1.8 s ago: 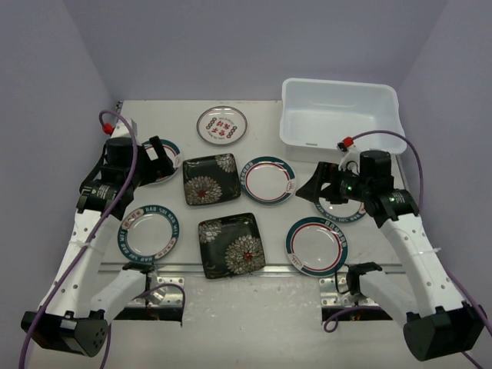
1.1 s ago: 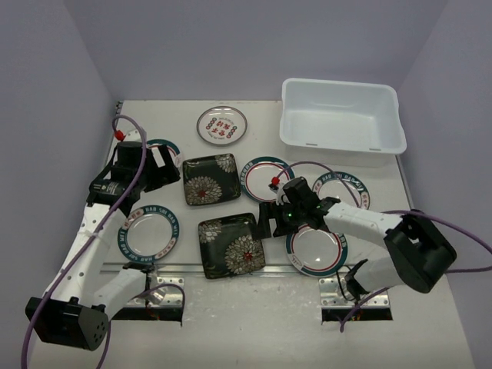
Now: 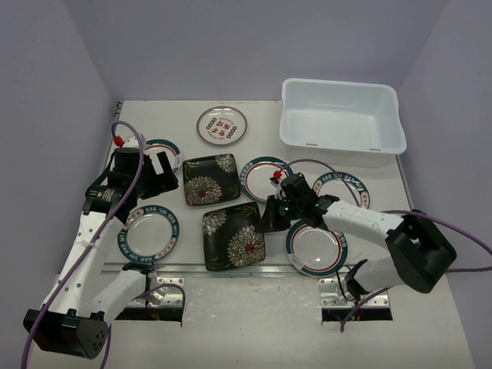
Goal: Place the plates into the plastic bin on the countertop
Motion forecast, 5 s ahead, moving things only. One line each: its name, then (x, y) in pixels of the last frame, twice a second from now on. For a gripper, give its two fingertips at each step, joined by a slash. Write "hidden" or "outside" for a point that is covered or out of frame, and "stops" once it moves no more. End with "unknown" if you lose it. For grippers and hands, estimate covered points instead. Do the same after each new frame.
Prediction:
black square floral plate: (234, 236) (262, 193) (291, 150) (315, 114) (313, 122) (313, 126) stops
robot's left gripper: (149, 187)/(176, 180) (149, 187)/(177, 180) (149, 191)/(176, 184) (152, 196)/(179, 189) (152, 198)/(179, 190) (156, 203)/(182, 193) (172, 195)/(196, 187) (180, 193)/(196, 189) (189, 191)/(192, 190) stops
robot's right gripper: (256, 230)/(256, 230) (295, 130)/(295, 130) (324, 124)/(324, 124) (327, 126)/(327, 126) (322, 126)/(322, 132) (322, 102)/(321, 126) (292, 77)/(305, 99) (282, 157)/(293, 164) (286, 169)/(295, 170) stops

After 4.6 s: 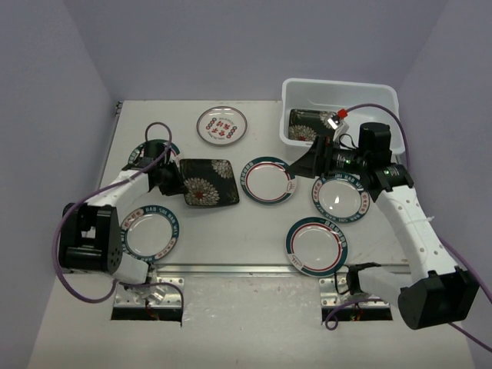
black square floral plate: (209, 182) (209, 182) (217, 177) (227, 167) (255, 150) (311, 103) (326, 102) (324, 107) (314, 116) (313, 121) (313, 123)
robot's left gripper: (187, 191)/(187, 190) (186, 189)/(186, 189) (190, 184)/(190, 184) (199, 172)/(199, 172) (195, 172)/(203, 163) (166, 178)/(186, 165) (166, 190)/(186, 177) (164, 189)/(185, 176) stops
robot's right gripper: (287, 169)/(299, 170) (285, 167)/(297, 173) (278, 168)/(288, 175) (252, 177)/(259, 183) (251, 167)/(251, 167) (329, 117)/(329, 118) (334, 115)/(334, 117) (330, 116)/(330, 117) (318, 124)/(318, 125) (316, 114)/(317, 138) (312, 114)/(313, 138)

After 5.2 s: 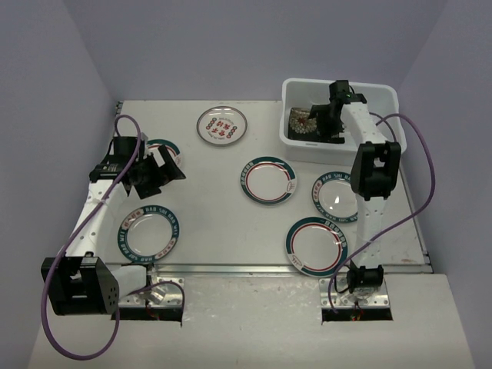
green and red rimmed plate: (268, 180) (268, 180) (268, 180) (269, 180) (272, 180) (268, 168) (270, 168) (291, 145) (329, 100) (320, 121) (317, 128)
robot's left gripper: (162, 189)/(184, 177) (164, 186)/(185, 175) (210, 183)/(230, 174) (230, 183)/(246, 174) (250, 181)/(251, 181) (240, 176)/(240, 176) (240, 177)/(240, 177) (205, 165)/(227, 158) (190, 184)/(214, 179) (191, 182)/(215, 176) (194, 184)/(217, 178)
robot's right gripper: (311, 119)/(313, 142) (315, 103)/(318, 128) (289, 70)/(299, 92) (293, 146)/(299, 154) (295, 159)/(301, 162) (294, 167)/(305, 171) (286, 179)/(287, 179) (314, 151)/(314, 151) (334, 114)/(334, 114) (326, 120)/(327, 127) (325, 113)/(331, 137)

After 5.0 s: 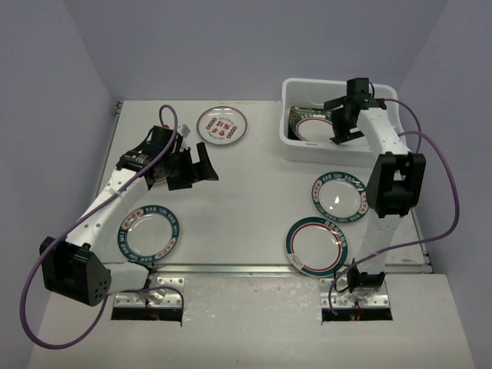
green and red rimmed plate: (317, 247) (317, 247) (317, 247) (318, 247) (312, 243) (279, 222) (272, 211) (272, 190) (303, 149) (338, 111) (319, 112)
robot's left gripper: (194, 184)/(217, 178) (205, 193)/(228, 188) (259, 223)/(279, 224) (293, 236)/(303, 237) (289, 238)/(289, 238) (247, 212)/(247, 212) (248, 205)/(248, 205) (247, 178)/(247, 178) (221, 159)/(242, 154) (192, 191)/(216, 185) (191, 196)/(214, 190)
robot's right gripper: (325, 113)/(331, 137) (318, 103)/(329, 126) (316, 139)/(331, 151) (308, 166)/(322, 178) (307, 164)/(319, 176) (284, 187)/(297, 194) (290, 190)/(298, 192) (287, 190)/(291, 192) (303, 166)/(303, 167) (341, 118)/(341, 119) (323, 114)/(323, 118)

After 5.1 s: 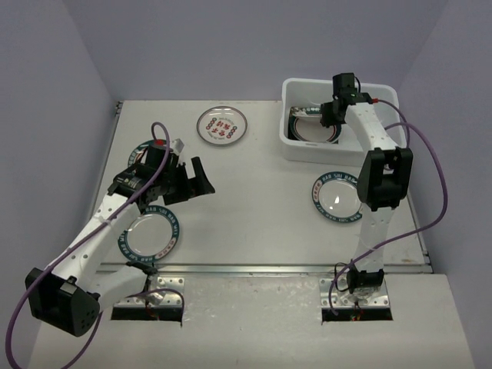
green and red rimmed plate: (317, 112) (317, 125) stops
plate with green lettered rim: (341, 197) (341, 197) (341, 197) (341, 197) (341, 197) (333, 203) (321, 213) (292, 186) (278, 176) (296, 139) (322, 108)
robot's left gripper: (190, 196)/(214, 191) (186, 203)/(211, 198) (192, 206)/(216, 201) (251, 210)/(272, 206) (303, 203)/(321, 193) (317, 198)/(318, 197) (310, 206)/(310, 206) (259, 171)/(259, 171) (249, 177)/(249, 177) (170, 142)/(194, 131) (165, 178)/(190, 169)
robot's right gripper: (323, 114)/(323, 120) (322, 114)/(327, 137) (313, 113)/(321, 137) (311, 111)/(330, 128) (318, 168)/(335, 182) (318, 173)/(334, 187) (320, 174)/(338, 188) (308, 185)/(327, 193) (302, 185)/(302, 185) (316, 147)/(316, 147) (329, 122)/(329, 122)

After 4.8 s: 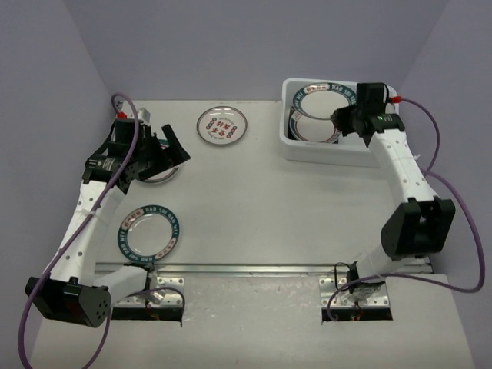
plate with green lettered rim: (325, 101) (318, 117) (315, 123) stops
white plate with red characters: (221, 125) (221, 125) (221, 125) (221, 125) (221, 125) (224, 125) (226, 125) (228, 128) (233, 132) (249, 163) (248, 175)
robot's left gripper: (163, 166)/(188, 157) (163, 180)/(188, 171) (160, 184)/(186, 176) (179, 172)/(202, 163) (192, 130)/(212, 124) (199, 138)/(212, 131) (206, 135)/(207, 134) (211, 130)/(211, 130) (211, 135)/(211, 135) (221, 172)/(221, 172) (220, 173)/(220, 173)
robot's right gripper: (334, 117)/(334, 117) (327, 129)/(327, 130) (319, 119)/(325, 141) (310, 89)/(323, 113) (294, 176)/(305, 185) (292, 181)/(303, 190) (291, 176)/(299, 186) (292, 173)/(299, 184) (291, 163)/(301, 175) (286, 148)/(296, 158) (272, 171)/(273, 172)

